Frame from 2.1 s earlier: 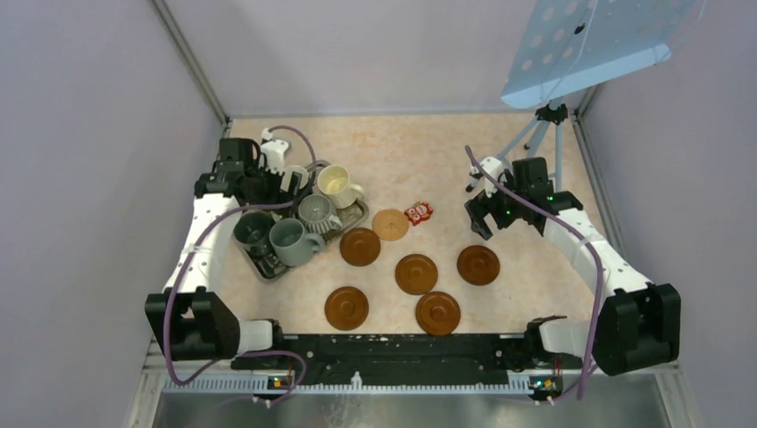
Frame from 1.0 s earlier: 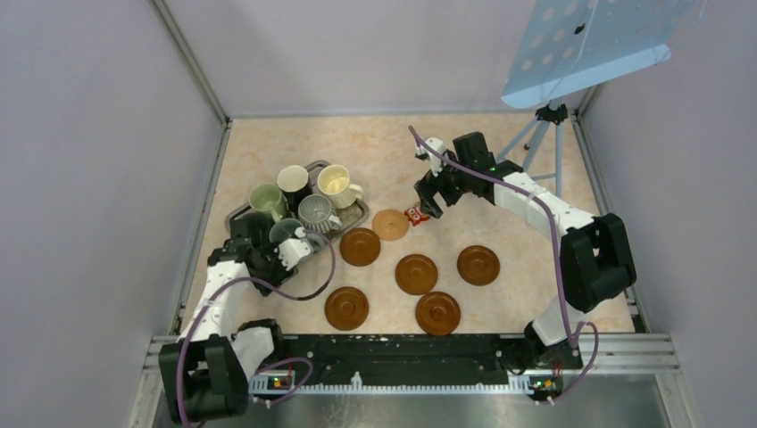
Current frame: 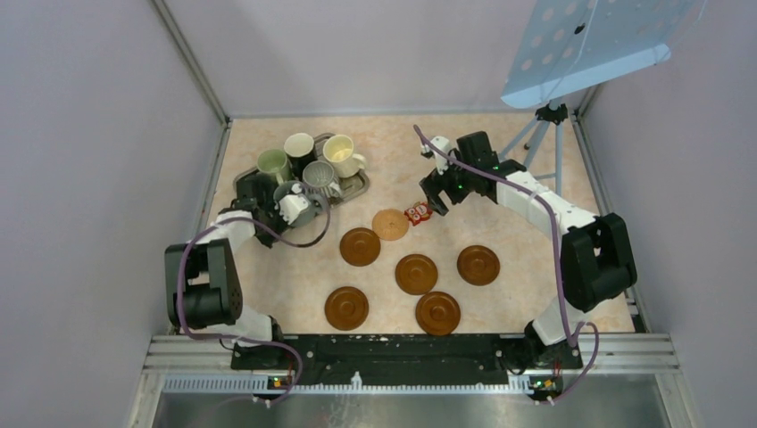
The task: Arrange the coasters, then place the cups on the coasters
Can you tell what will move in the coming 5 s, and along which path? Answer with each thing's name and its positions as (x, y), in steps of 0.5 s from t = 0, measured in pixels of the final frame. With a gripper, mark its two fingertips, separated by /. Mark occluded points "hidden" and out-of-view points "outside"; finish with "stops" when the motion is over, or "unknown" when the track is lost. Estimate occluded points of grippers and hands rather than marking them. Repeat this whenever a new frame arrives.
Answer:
metal tray: (302, 187) (304, 163) stops
ribbed grey mug: (321, 180) (319, 161) stops
large blue-grey mug: (295, 202) (290, 177) stops
dark green mug: (255, 190) (259, 161) stops
light green mug: (274, 166) (279, 141) stops
black mug with white interior: (300, 151) (305, 129) stops
small red packet: (418, 213) (418, 213) (418, 213) (418, 213) (418, 213) (418, 209) (421, 170) (422, 157) stops
dark brown coaster: (360, 246) (360, 246) (360, 246) (360, 246) (360, 246) (360, 246) (360, 246) (354, 243) (328, 242) (321, 242) (321, 242)
dark brown coaster: (416, 274) (416, 274) (416, 274) (416, 274) (416, 274) (419, 238) (430, 196) (433, 203) (426, 224) (422, 230) (421, 231)
robot's left gripper: (276, 237)/(278, 239) (265, 200)/(270, 210) (271, 213)/(283, 236) (320, 226)/(331, 245) (320, 227)/(334, 244) (317, 227)/(332, 243) (325, 223)/(340, 239) (352, 226)/(360, 239) (316, 228)/(322, 235) (305, 225)/(319, 243) (357, 212)/(366, 231)
robot's right gripper: (429, 206)/(449, 185) (435, 212)/(452, 191) (443, 234)/(459, 212) (425, 258)/(434, 235) (419, 273)/(428, 253) (423, 231)/(430, 224) (437, 179)/(440, 176) (431, 206)/(433, 203) (421, 229)/(424, 225) (417, 236)/(425, 226) (436, 232)/(446, 223)

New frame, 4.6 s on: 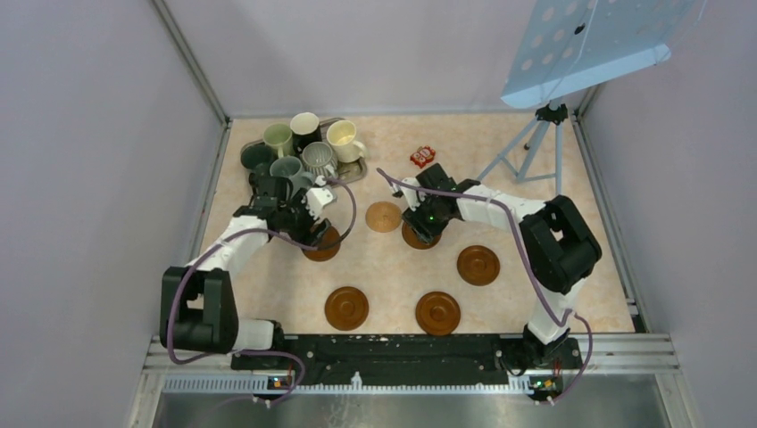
light tan coaster: (383, 216) (383, 216) (380, 220) (371, 235) (368, 244) (369, 245) (371, 243) (374, 240) (384, 230) (393, 224) (397, 222)
dark brown coaster: (421, 231) (421, 231) (421, 231) (422, 231) (423, 230) (424, 231) (429, 231) (434, 231) (445, 228) (456, 223) (461, 220)
robot's left gripper: (310, 221)/(323, 241) (366, 206)/(375, 224) (374, 209)/(380, 220) (363, 229)/(367, 241) (361, 229)/(367, 246) (352, 227)/(360, 249) (343, 253)/(348, 278) (350, 235)/(358, 254) (375, 221)/(381, 235) (386, 213)/(392, 227) (382, 211)/(393, 229)
robot's right gripper: (419, 240)/(428, 230) (442, 231)/(452, 223) (439, 227)/(449, 219) (426, 226)/(437, 218) (423, 226)/(431, 219) (423, 226)/(433, 216) (423, 226)/(432, 218) (432, 230)/(438, 224) (455, 223)/(461, 219) (462, 217)/(469, 213) (461, 212)/(468, 208)

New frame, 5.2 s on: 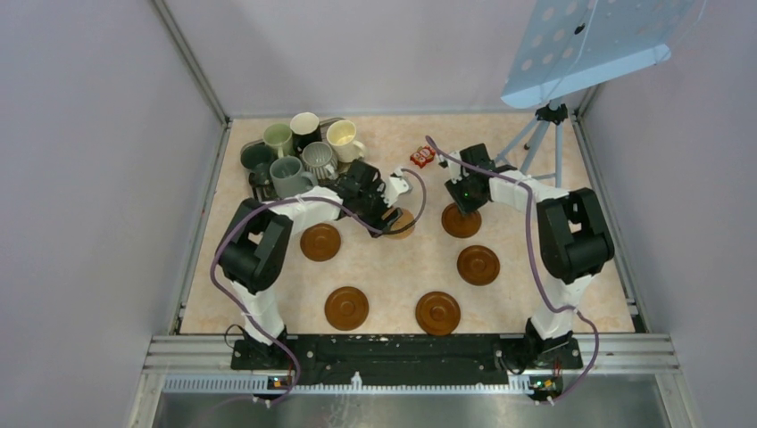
dark brown coaster: (321, 242) (321, 242) (321, 242) (327, 237) (346, 224) stops
dark brown coaster: (347, 307) (347, 307) (347, 307) (347, 307) (347, 307) (347, 307) (347, 307) (347, 307) (338, 290) (335, 283) (337, 279)
dark brown coaster: (438, 313) (438, 313) (438, 313) (438, 313) (438, 313) (438, 313) (438, 313) (438, 313) (421, 303) (406, 285) (402, 280)
robot's left gripper: (377, 212)/(388, 231) (326, 214)/(343, 231) (306, 233)/(321, 248) (327, 218)/(336, 229) (345, 205)/(354, 217) (340, 204)/(354, 222) (337, 269)/(342, 294) (344, 276)/(347, 301) (331, 265)/(335, 278) (331, 261)/(335, 276) (336, 257)/(340, 272)
robot's right gripper: (461, 211)/(468, 207) (457, 210)/(466, 204) (455, 204)/(466, 196) (461, 224)/(473, 214) (463, 226)/(475, 216) (460, 231)/(470, 221) (440, 287)/(445, 267) (434, 310)/(435, 286) (416, 296)/(418, 277) (403, 275)/(408, 260) (403, 269)/(408, 255)

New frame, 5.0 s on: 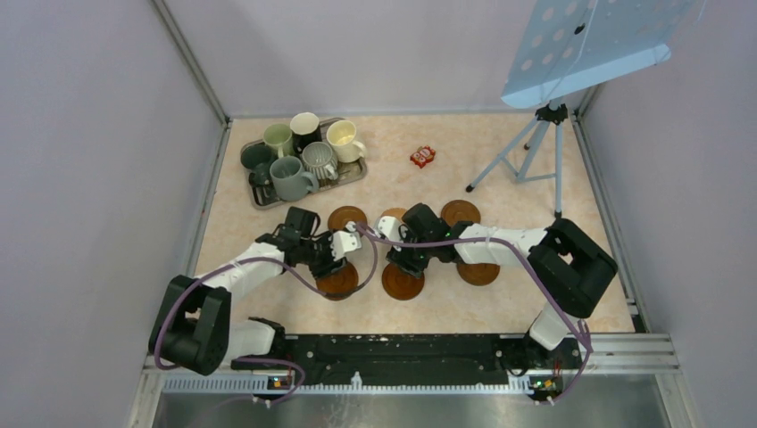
robot's left gripper: (336, 257)/(340, 272) (337, 248)/(344, 271) (339, 231)/(349, 255) (357, 213)/(368, 233) (369, 209)/(378, 229) (374, 206)/(384, 226) (378, 208)/(388, 227) (382, 210)/(391, 229) (388, 210)/(396, 228) (387, 205)/(397, 227) (350, 166)/(365, 188)
robot's right gripper: (403, 269)/(408, 255) (407, 269)/(414, 249) (420, 255)/(430, 236) (469, 250)/(483, 236) (481, 261)/(494, 249) (483, 263)/(491, 254) (478, 266)/(486, 257) (477, 267)/(485, 257) (476, 267)/(484, 257) (468, 267)/(478, 254) (450, 237)/(465, 220)

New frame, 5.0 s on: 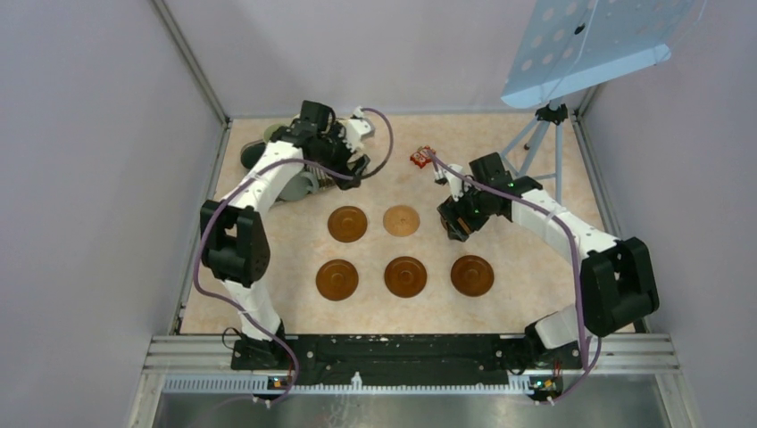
large blue-grey mug: (290, 177) (290, 177) (290, 177) (290, 177) (290, 177) (290, 177) (290, 177) (295, 176) (337, 171) (401, 185) (440, 199)
robot's left gripper: (342, 163)/(359, 184) (299, 187)/(328, 187) (296, 179)/(322, 171) (296, 186)/(316, 180) (287, 199)/(302, 195) (281, 203)/(297, 198) (289, 203)/(293, 202) (288, 211)/(293, 210) (326, 194)/(331, 195) (384, 205)/(389, 208) (425, 219)/(429, 222)
robot's right gripper: (449, 236)/(464, 219) (447, 233)/(463, 217) (449, 231)/(465, 215) (449, 230)/(466, 214) (450, 230)/(466, 214) (450, 231)/(466, 214) (451, 232)/(466, 215) (453, 230)/(469, 213) (457, 218)/(481, 202) (482, 219)/(513, 211) (495, 216)/(529, 216)

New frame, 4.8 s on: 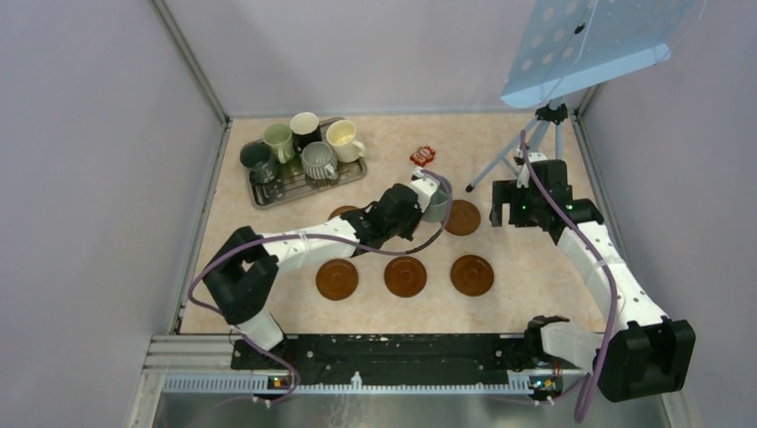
large blue-grey mug: (433, 197) (455, 201) (465, 204) (463, 208) stops
robot's left gripper: (413, 218)/(418, 221) (440, 220)/(444, 223) (444, 220)/(449, 223) (446, 225)/(450, 228) (445, 222)/(455, 228) (449, 223)/(464, 231) (445, 222)/(466, 234) (399, 177)/(429, 191) (321, 153)/(351, 160) (339, 149)/(369, 147) (358, 151)/(385, 142)
robot's right gripper: (492, 216)/(526, 215) (499, 216)/(533, 218) (501, 216)/(536, 218) (502, 218)/(537, 221) (502, 221)/(537, 223) (502, 221)/(537, 223) (502, 221)/(538, 223) (500, 220)/(536, 221) (495, 218)/(531, 216) (494, 215)/(530, 212) (498, 204)/(534, 201)

